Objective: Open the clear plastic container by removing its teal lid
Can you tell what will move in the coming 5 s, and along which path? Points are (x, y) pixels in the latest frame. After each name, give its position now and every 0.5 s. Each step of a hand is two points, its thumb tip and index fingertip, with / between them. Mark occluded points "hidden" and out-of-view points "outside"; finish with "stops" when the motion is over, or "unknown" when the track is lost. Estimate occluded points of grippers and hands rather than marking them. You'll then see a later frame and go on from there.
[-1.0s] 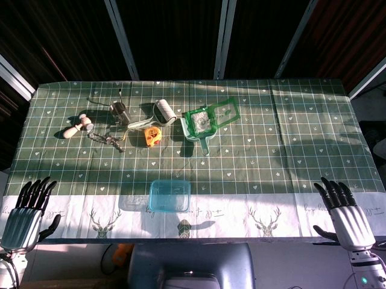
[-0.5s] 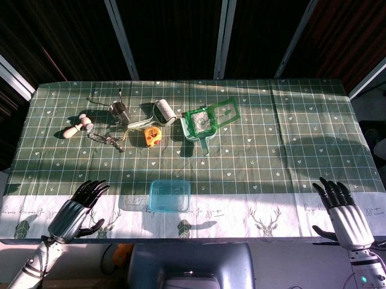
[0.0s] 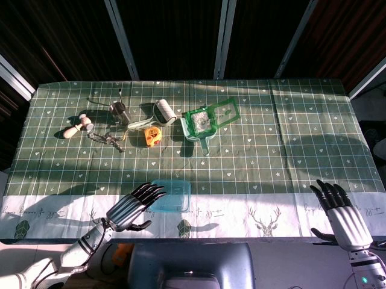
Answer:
teal plastic lid: (170, 196) (170, 195) (169, 191) (173, 193) (183, 199) stops
clear plastic container: (171, 197) (171, 196) (170, 193) (173, 194) (183, 200) stops
left robot hand: (151, 222)/(166, 193) (167, 212)/(182, 184) (162, 208)/(176, 179) (164, 208)/(178, 178) (174, 215)/(189, 184) (179, 215)/(194, 185) (179, 215)/(193, 185) (178, 216)/(192, 185) stops
right robot hand: (311, 229)/(310, 186) (311, 229)/(310, 186) (311, 229)/(309, 186) (304, 229)/(300, 187) (256, 226)/(243, 194) (220, 225)/(209, 208) (208, 221)/(201, 209) (203, 221)/(197, 211) (201, 221)/(195, 211) (200, 219)/(195, 208) (200, 216)/(195, 205)

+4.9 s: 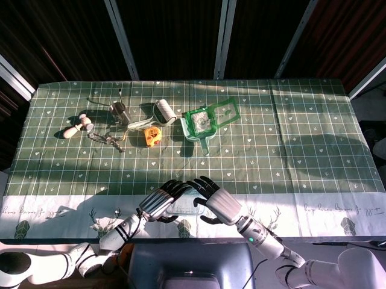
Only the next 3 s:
teal plastic lid: (185, 199) (186, 203) (186, 201) (200, 187) (224, 172) (229, 182) (229, 182)
left robot hand: (177, 217)/(191, 187) (178, 223)/(193, 193) (178, 221)/(193, 191) (162, 208)/(176, 180) (131, 194)/(141, 166) (99, 200)/(103, 169) (69, 216)/(67, 181)
right robot hand: (201, 217)/(195, 206) (197, 211)/(193, 202) (195, 209)/(198, 207) (209, 195)/(211, 193) (233, 181)/(235, 179) (243, 200)/(227, 173) (278, 213)/(268, 176)

